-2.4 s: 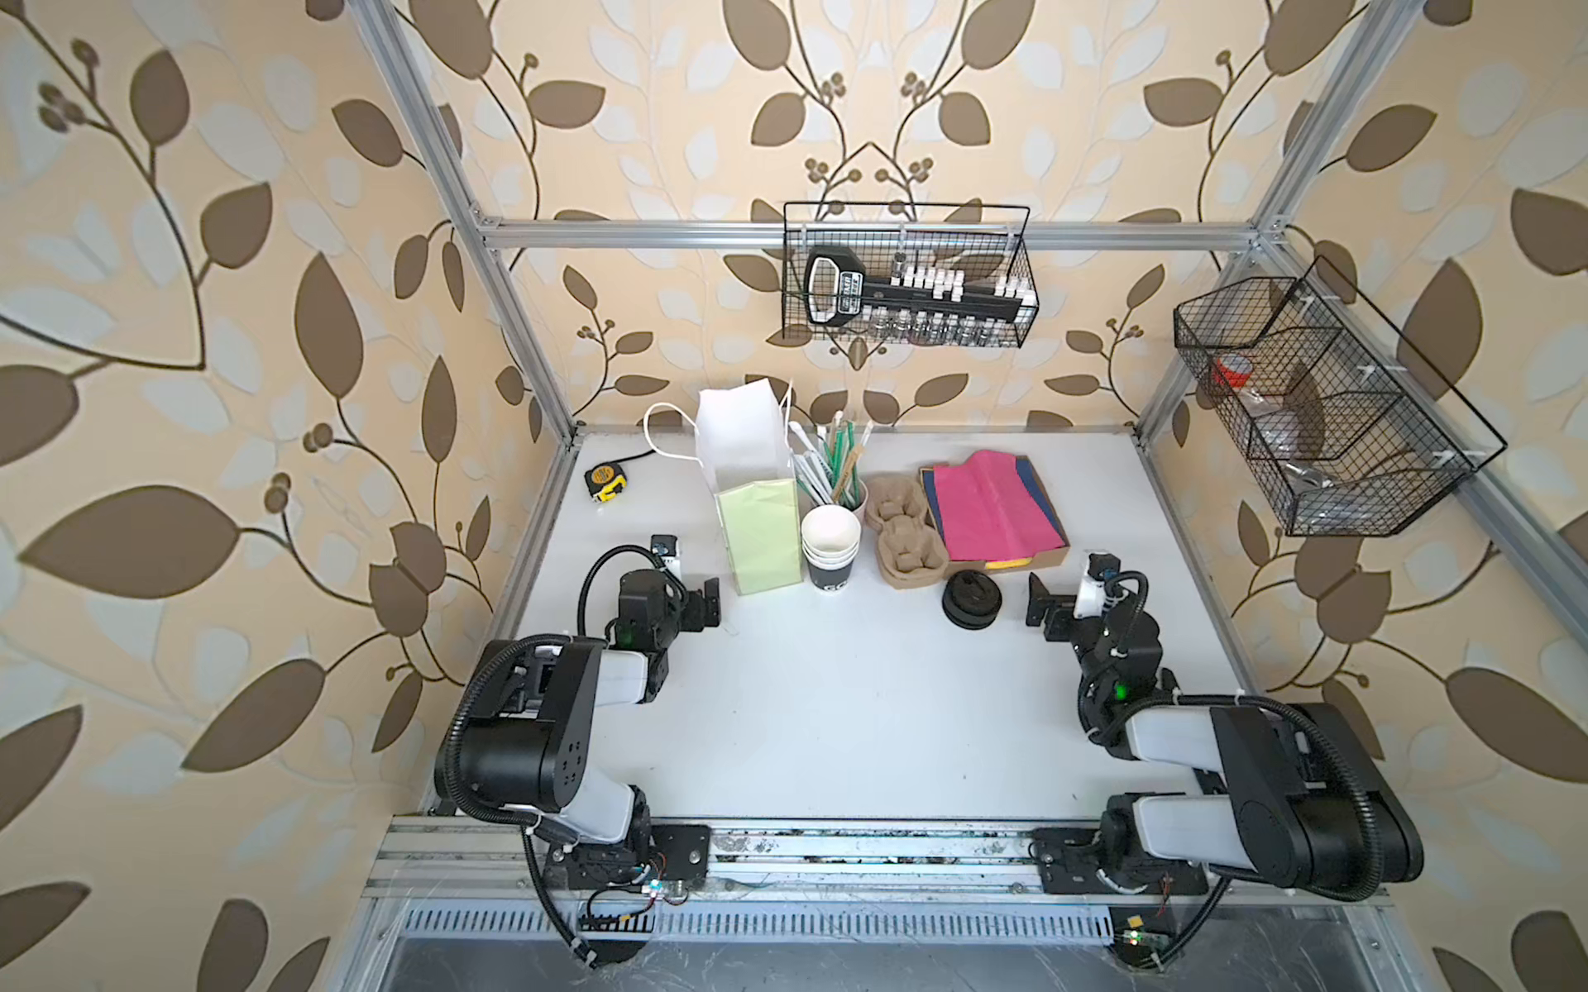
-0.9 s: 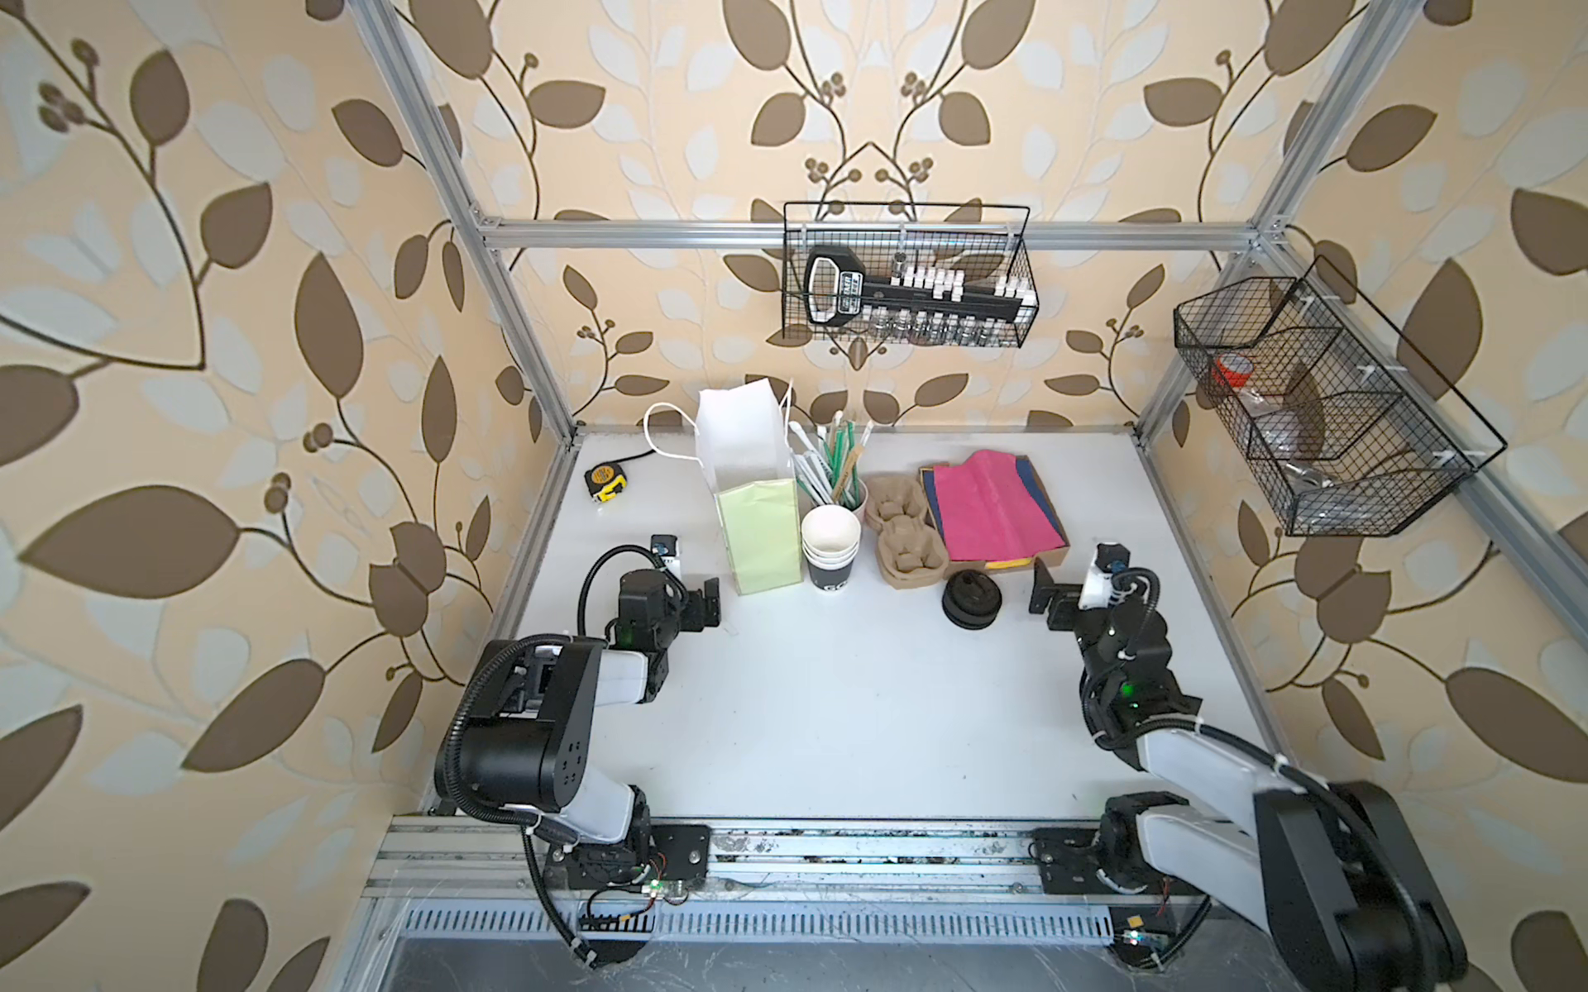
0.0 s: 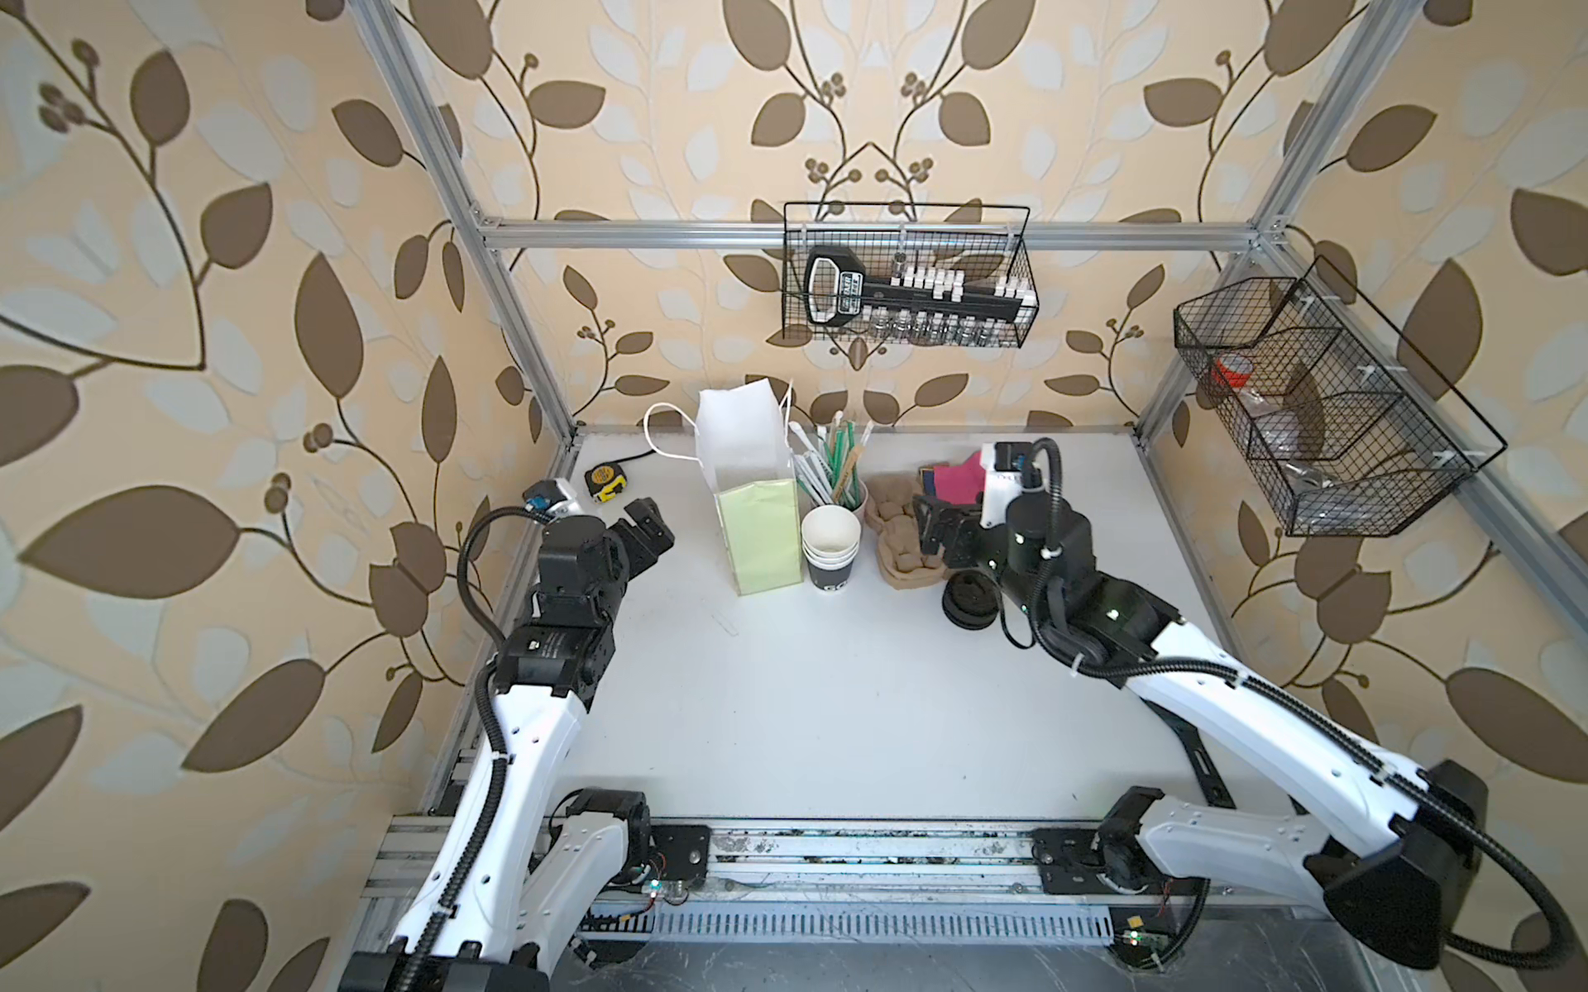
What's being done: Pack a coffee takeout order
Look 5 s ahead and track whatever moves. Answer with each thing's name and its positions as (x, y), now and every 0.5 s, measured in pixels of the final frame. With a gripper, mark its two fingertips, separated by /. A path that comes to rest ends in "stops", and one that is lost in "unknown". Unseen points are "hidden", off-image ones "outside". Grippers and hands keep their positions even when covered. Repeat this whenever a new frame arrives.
robot's left gripper: (595, 541)/(650, 503) (609, 586)/(665, 544) (609, 607)/(669, 568) (616, 611)/(676, 573) (621, 612)/(681, 575) (628, 614)/(687, 577) (632, 614)/(692, 579) (644, 617)/(703, 583) (713, 627)/(768, 595) (745, 629)/(794, 592) (758, 615)/(804, 576)
robot's right gripper: (918, 498)/(977, 497) (843, 519)/(894, 509) (848, 525)/(892, 517) (838, 522)/(866, 516) (838, 526)/(861, 521) (844, 523)/(855, 520) (850, 522)/(852, 521) (856, 512)/(858, 512) (857, 539)/(859, 538) stops

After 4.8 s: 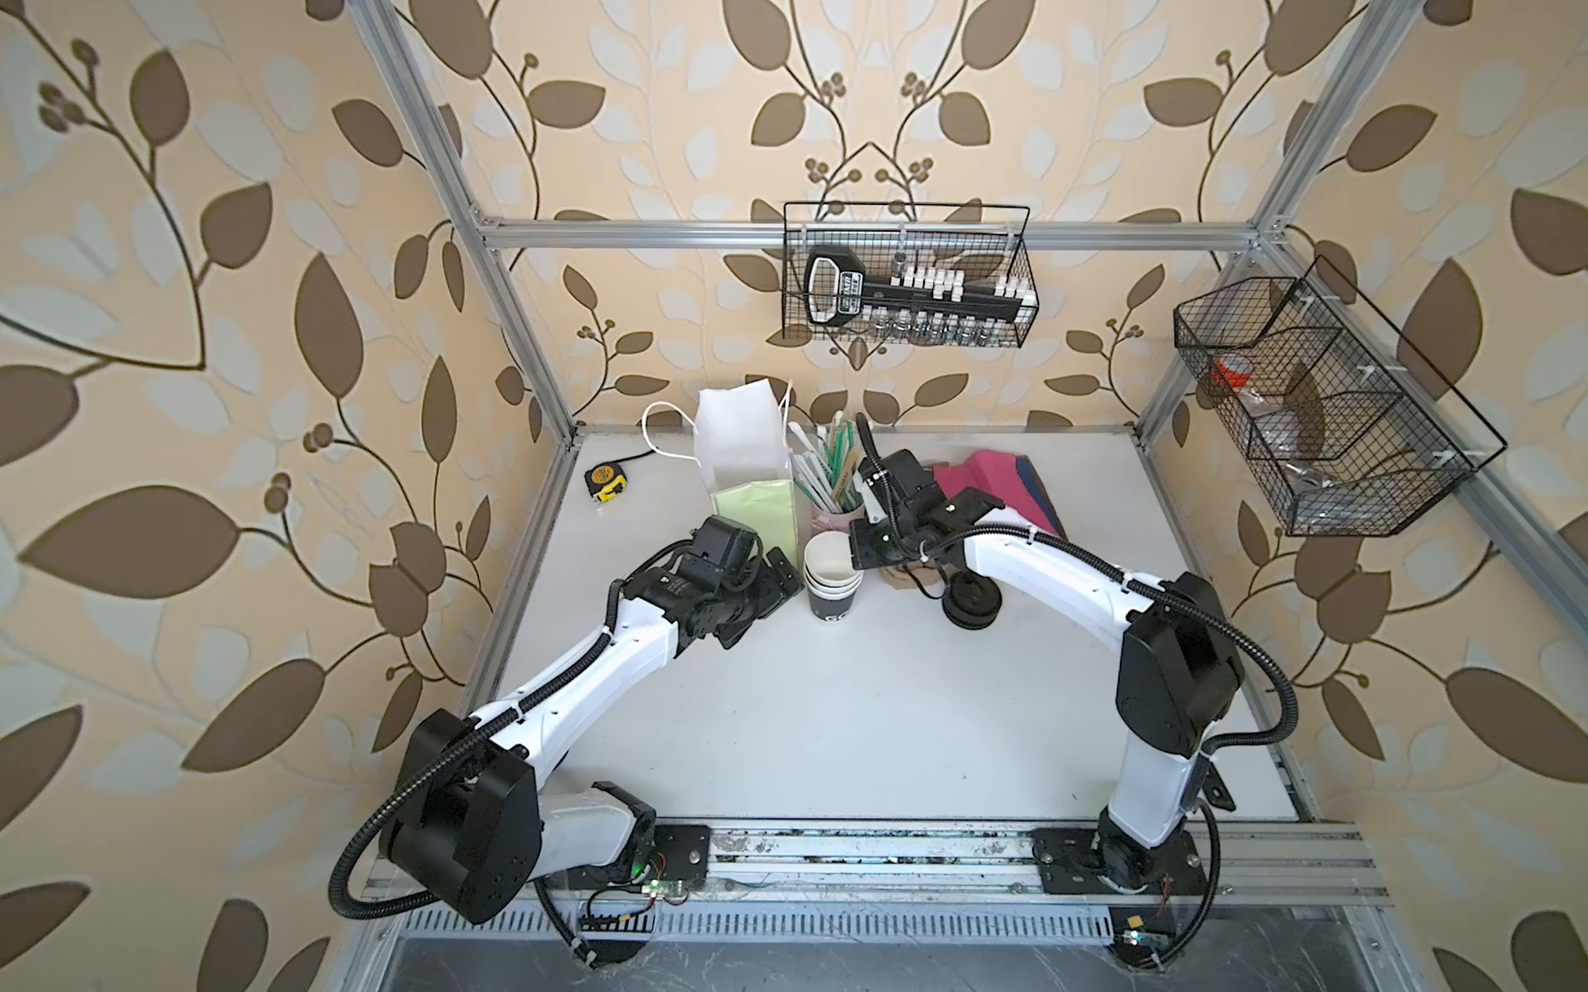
paper coffee cup: (834, 568) (834, 567) (834, 566) (832, 565) (830, 568) (829, 569) (830, 553) (836, 526) (873, 559) (921, 632) (921, 657)
robot's left gripper: (754, 617)/(801, 578) (760, 614)/(806, 574) (761, 619)/(805, 579) (766, 615)/(807, 576) (765, 615)/(804, 577) (767, 620)/(806, 582) (769, 616)/(808, 577) (762, 591)/(805, 555) (716, 573)/(770, 540) (665, 588)/(732, 569) (659, 592)/(727, 575)
robot's right gripper: (856, 547)/(858, 547) (854, 543)/(856, 543) (855, 546)/(857, 546) (855, 546)/(857, 546) (854, 547)/(856, 547) (851, 550)/(854, 550) (852, 537)/(854, 536) (858, 504)/(860, 504) (909, 488)/(911, 488) (957, 633)/(959, 632) (949, 654)/(951, 653)

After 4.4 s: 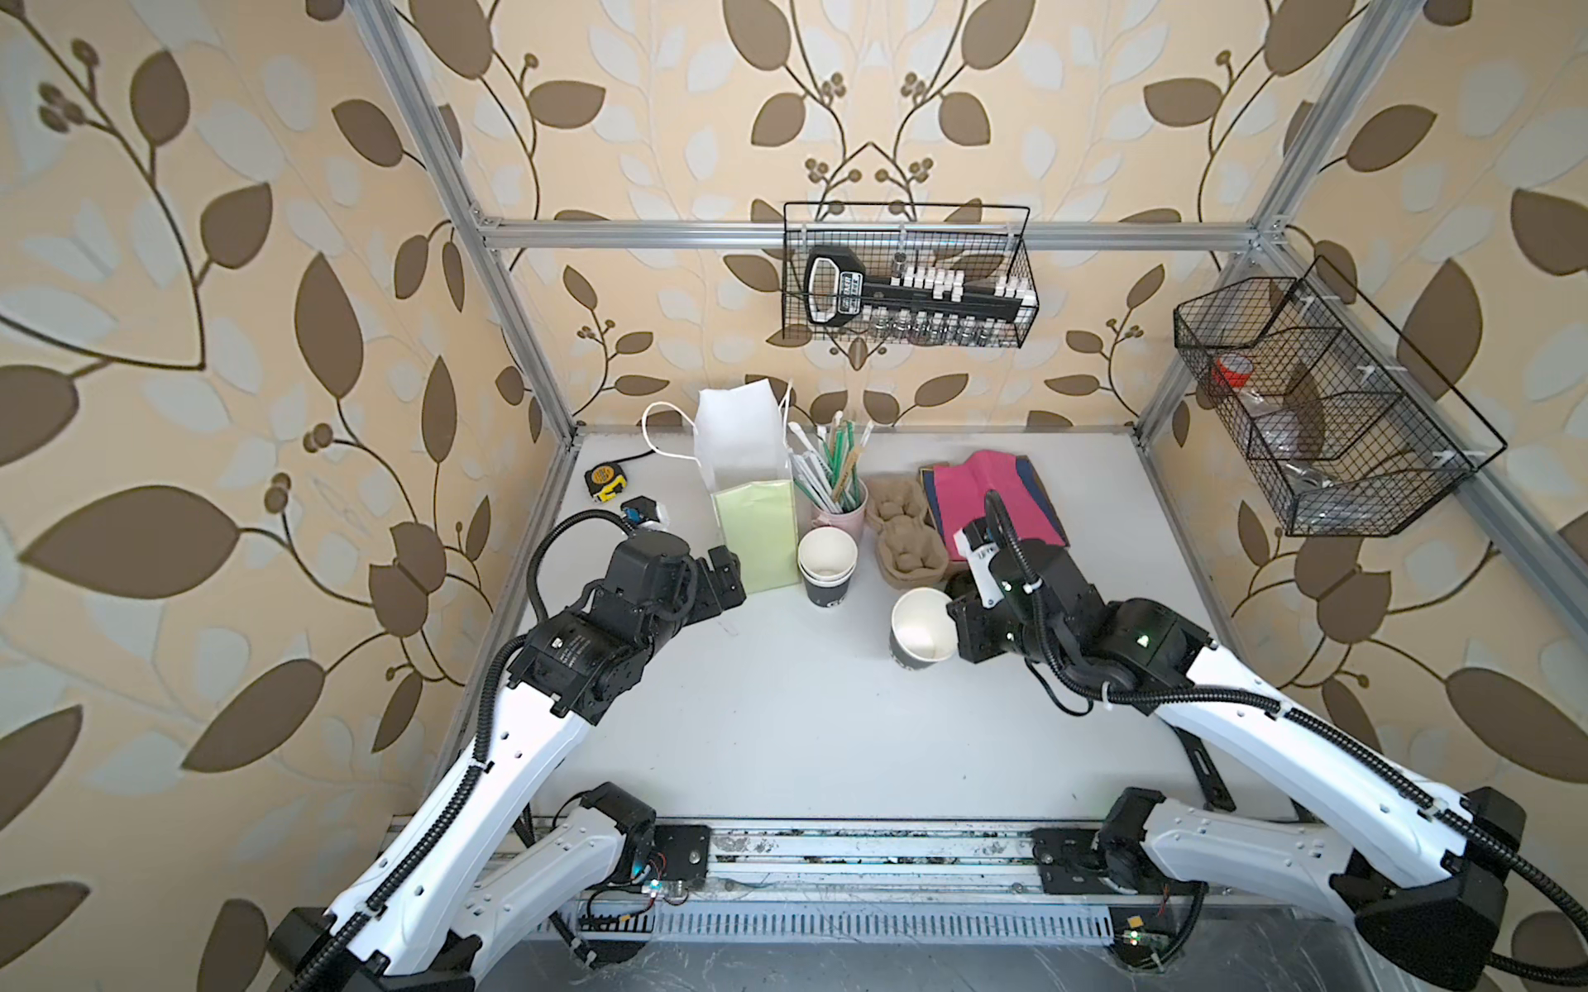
paper coffee cup: (921, 627) (921, 652) (921, 675) stops
robot's right gripper: (950, 609)/(952, 608) (953, 652)/(955, 652) (938, 653)/(962, 648) (959, 593)/(1016, 592) (953, 598)/(1010, 598) (954, 587)/(1006, 589) stops

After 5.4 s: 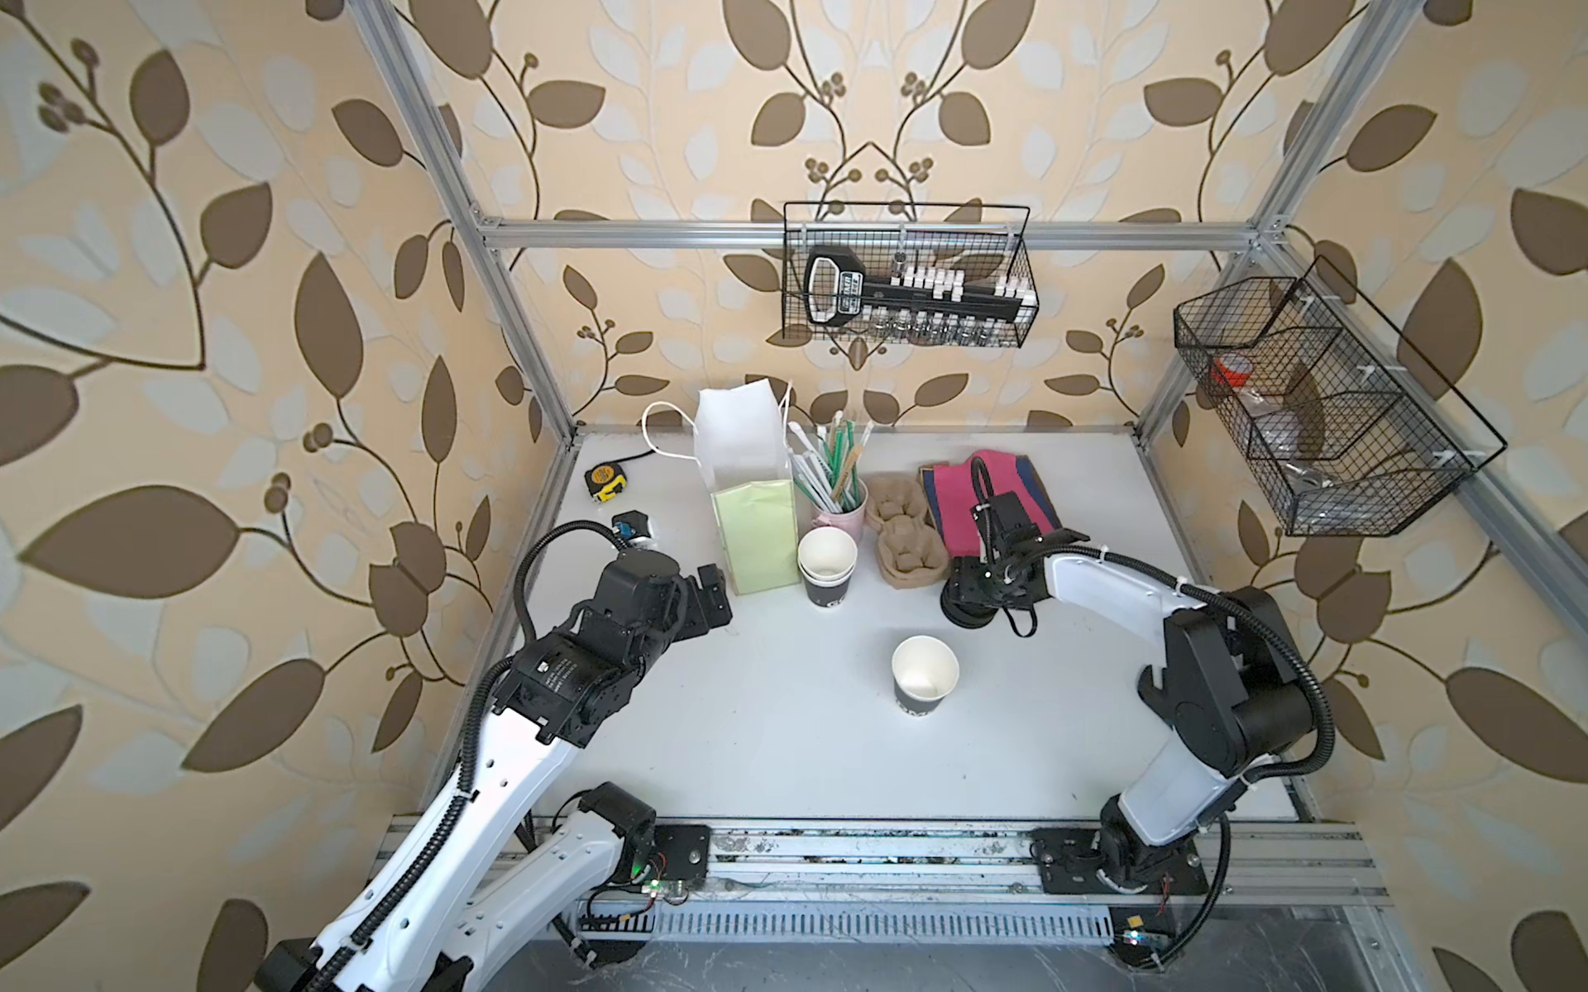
black cup lid: (970, 595) (972, 594) (975, 590) (982, 588) (984, 590) (941, 640) (930, 658) stops
robot's right gripper: (953, 589)/(998, 594) (954, 588)/(995, 593) (961, 584)/(1001, 590) (964, 587)/(1002, 594) (968, 583)/(1007, 587) (929, 651)/(968, 637) (914, 666)/(953, 646) stops

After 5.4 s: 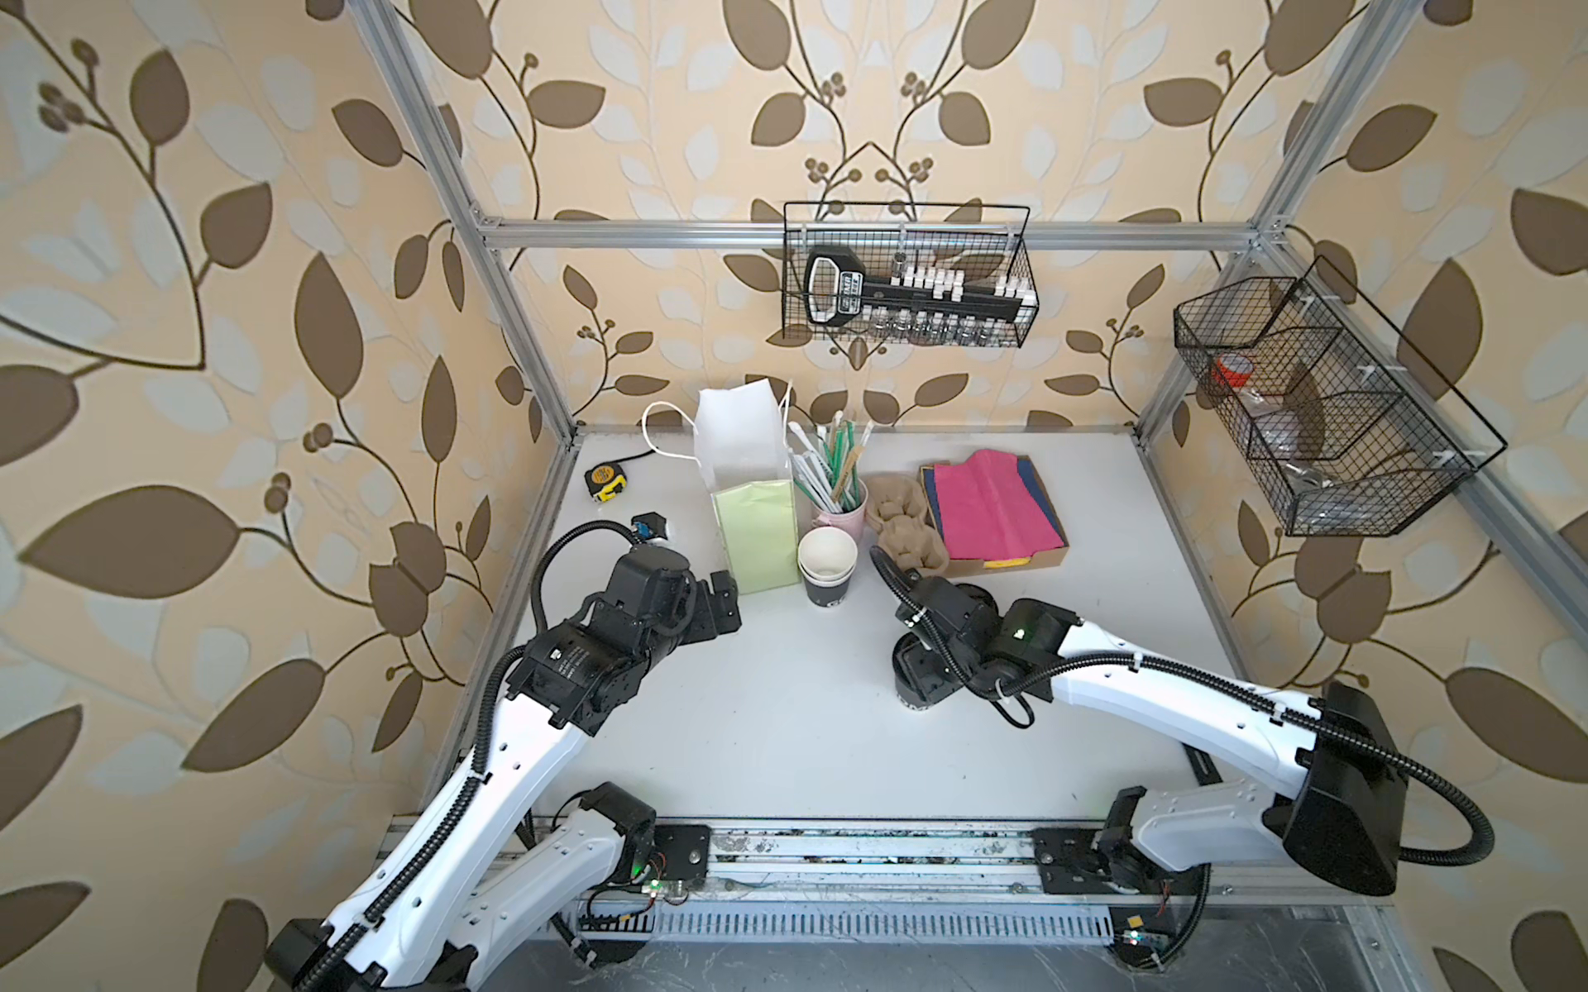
paper coffee cup: (923, 670) (916, 664) (917, 661) (976, 651) (1039, 607) (1048, 604) (1058, 601) (1060, 600) hidden hidden hidden
black cup lid: (925, 660) (919, 654) (919, 651) (982, 639) (1049, 597) (1057, 593) (1065, 589) (1067, 588) hidden (1067, 588) (1067, 588)
robot's left gripper: (667, 600)/(734, 587) (676, 604)/(743, 591) (684, 608)/(750, 596) (682, 609)/(749, 597) (682, 609)/(749, 597) (682, 609)/(749, 597) (682, 609)/(749, 597) (682, 608)/(749, 597) (659, 599)/(727, 586) (647, 592)/(717, 576) (651, 538)/(723, 519)
robot's right gripper: (910, 673)/(946, 651) (904, 672)/(942, 650) (899, 663)/(936, 643) (954, 648)/(995, 633) (1039, 594)/(1085, 600) (1054, 586)/(1097, 599) (1051, 574)/(1098, 589) (1038, 566)/(1091, 581) (966, 548)/(1025, 548) (900, 598)/(954, 582) (915, 628)/(967, 611)

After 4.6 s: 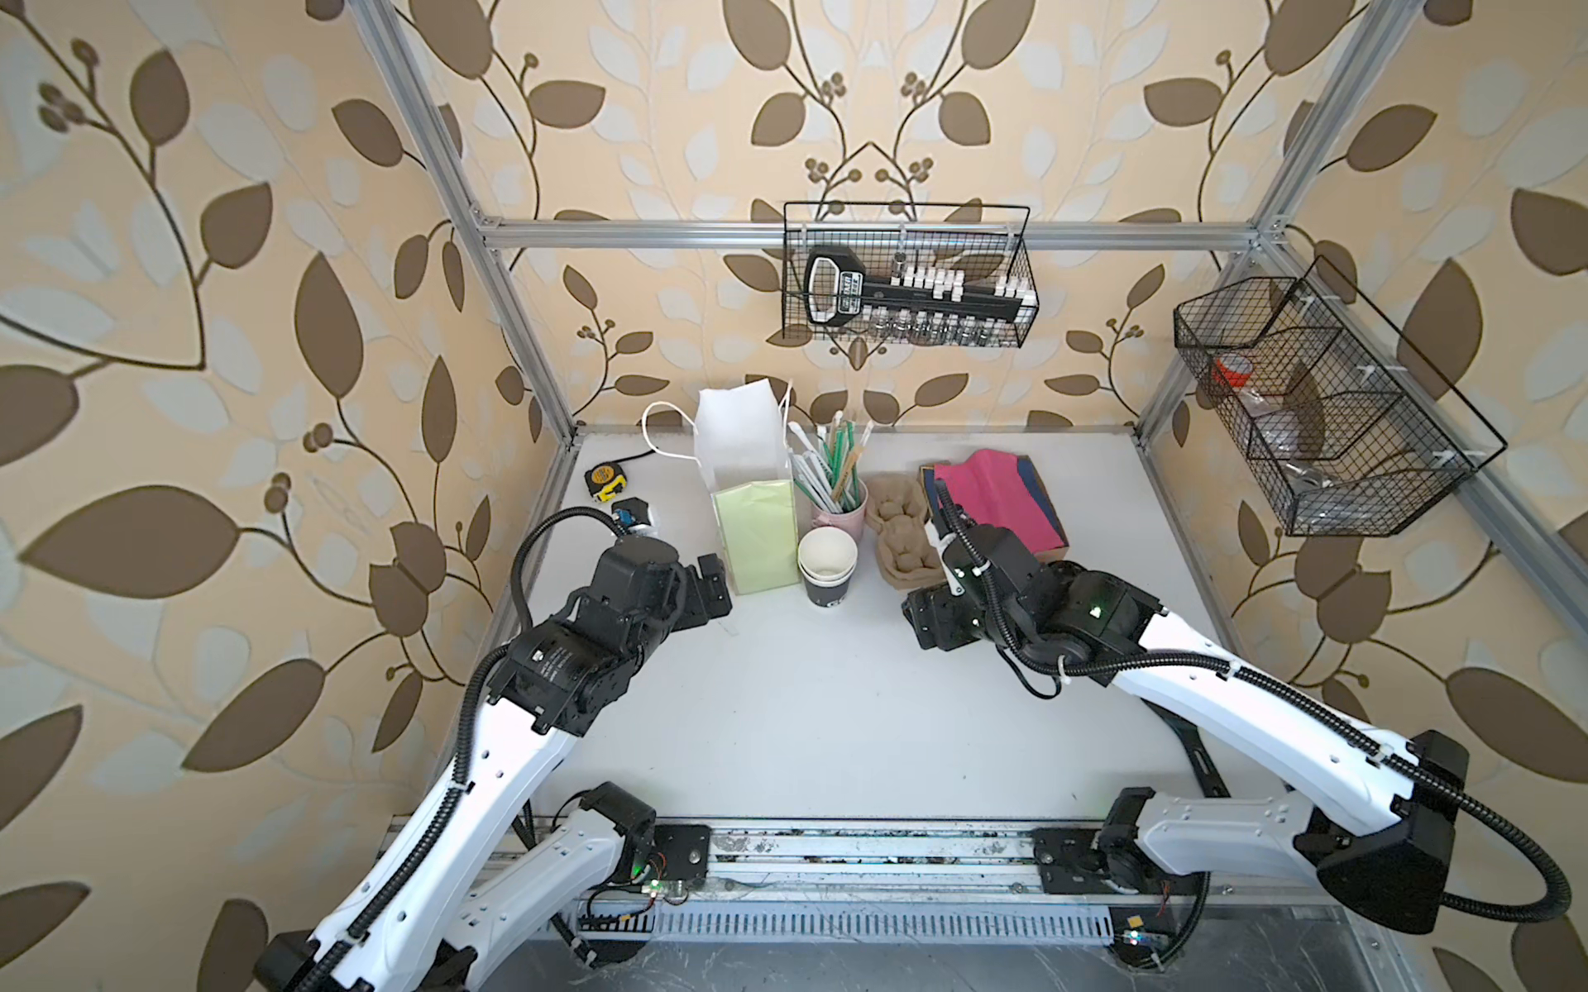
robot's left gripper: (651, 583)/(721, 567) (653, 536)/(723, 515) (642, 558)/(711, 536) stops
robot's right gripper: (905, 609)/(958, 592) (915, 628)/(967, 611) (917, 589)/(966, 580) (897, 549)/(936, 542) (888, 530)/(923, 525) stops

